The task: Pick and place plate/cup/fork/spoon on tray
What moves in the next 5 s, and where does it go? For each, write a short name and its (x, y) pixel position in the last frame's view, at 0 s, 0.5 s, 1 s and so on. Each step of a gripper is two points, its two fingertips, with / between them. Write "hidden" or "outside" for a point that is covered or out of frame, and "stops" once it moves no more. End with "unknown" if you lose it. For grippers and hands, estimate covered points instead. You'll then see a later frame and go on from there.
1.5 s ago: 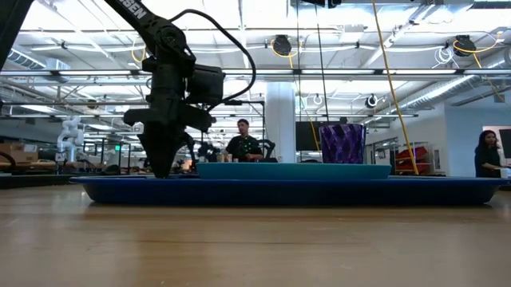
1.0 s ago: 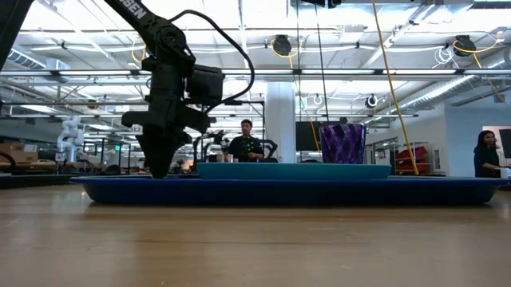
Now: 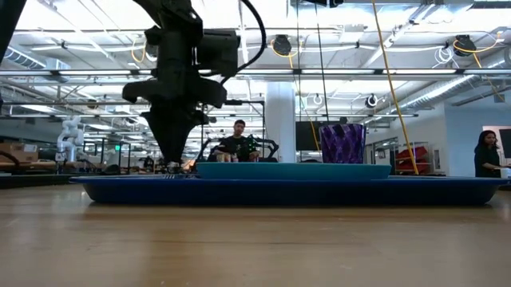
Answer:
robot's left gripper: (176, 162)/(170, 161) (167, 176)/(160, 175) (171, 180)/(163, 180) (172, 185)/(165, 186) (171, 185)/(165, 186) (171, 186)/(165, 186) (172, 186)/(165, 186) (181, 153)/(174, 153) (192, 114)/(189, 115) (199, 75)/(199, 74) (164, 51)/(163, 47)
robot's right gripper: outside outside outside outside outside outside outside outside (315, 19)/(318, 22) (340, 36)/(341, 40) (386, 15)/(383, 23)

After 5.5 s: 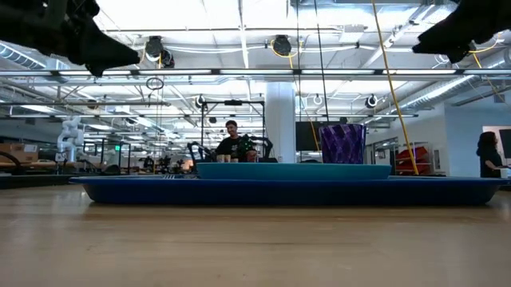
robot's left gripper: (141, 59)/(139, 55) (134, 73)/(130, 68) (135, 78)/(131, 73) (134, 84)/(130, 79) (132, 94)/(129, 91) stops
robot's right gripper: (415, 43)/(410, 52) (422, 33)/(416, 46) (411, 43)/(402, 55) (404, 52)/(394, 61) (406, 67)/(395, 76) stops

